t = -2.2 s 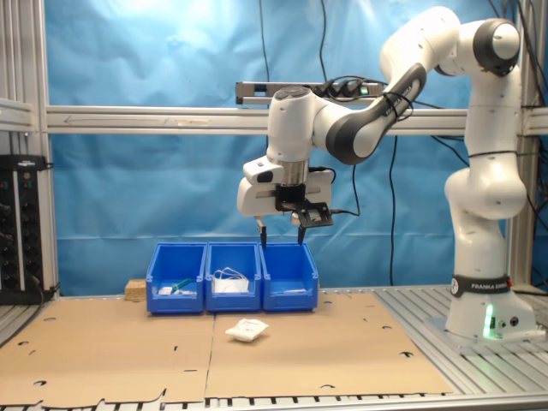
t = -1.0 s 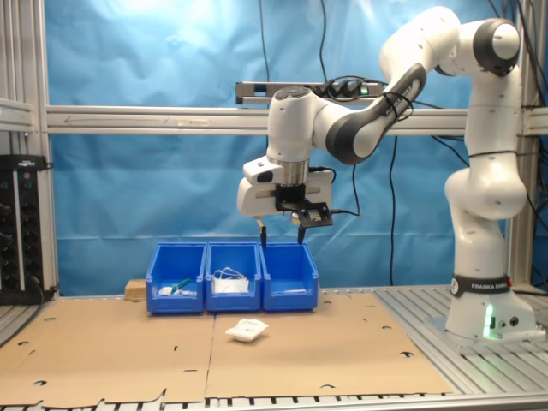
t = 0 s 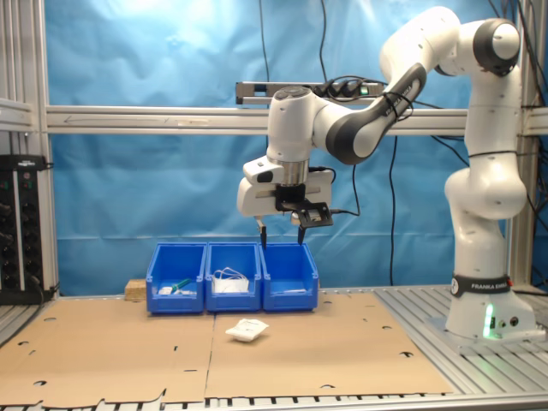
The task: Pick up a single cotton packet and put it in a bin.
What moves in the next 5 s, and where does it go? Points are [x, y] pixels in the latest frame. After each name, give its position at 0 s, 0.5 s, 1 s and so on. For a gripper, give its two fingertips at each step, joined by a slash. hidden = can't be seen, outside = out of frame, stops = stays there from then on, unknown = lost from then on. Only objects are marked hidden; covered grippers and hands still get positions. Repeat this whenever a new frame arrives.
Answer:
robot gripper: [264, 247]/[300, 245] [264, 247]/[300, 245] [264, 247]/[300, 245] [264, 247]/[300, 245] [261, 246]/[296, 243] [253, 241]/[288, 239] [237, 261]/[273, 259] [233, 287]/[270, 285] [229, 297]/[265, 296] [223, 309]/[259, 307] [223, 321]/[259, 318]

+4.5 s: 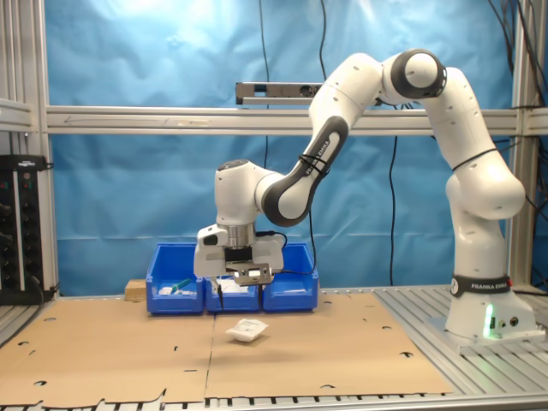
robot gripper: [223, 309]/[259, 307] [223, 321]/[259, 318] [226, 326]/[261, 323] [228, 330]/[263, 328] [230, 336]/[265, 334] [230, 339]/[265, 337] [230, 340]/[265, 338] [230, 340]/[265, 338] [230, 340]/[265, 338] [234, 339]/[262, 338] [242, 338]/[253, 337]

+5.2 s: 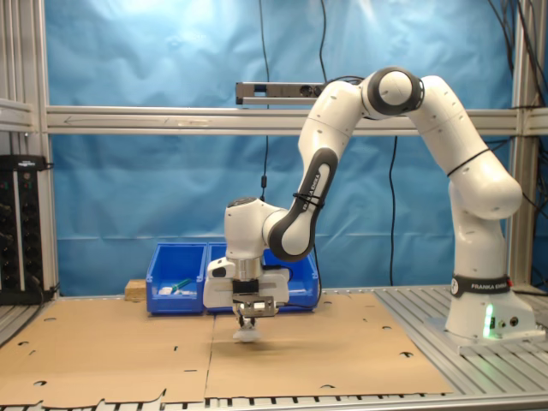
white cotton packet: [247, 331] [251, 326] [251, 286] [255, 249] [271, 235] [286, 229] [290, 229] [290, 229] [290, 229] [289, 228] [280, 288]
robot gripper: [244, 337]/[251, 337] [248, 331]/[255, 331] [249, 289]/[255, 289] [252, 252]/[259, 252] [268, 237]/[275, 238] [283, 232]/[290, 233] [287, 232]/[294, 233] [288, 232]/[295, 233] [287, 232]/[294, 233] [284, 231]/[295, 232] [278, 235]/[303, 235]

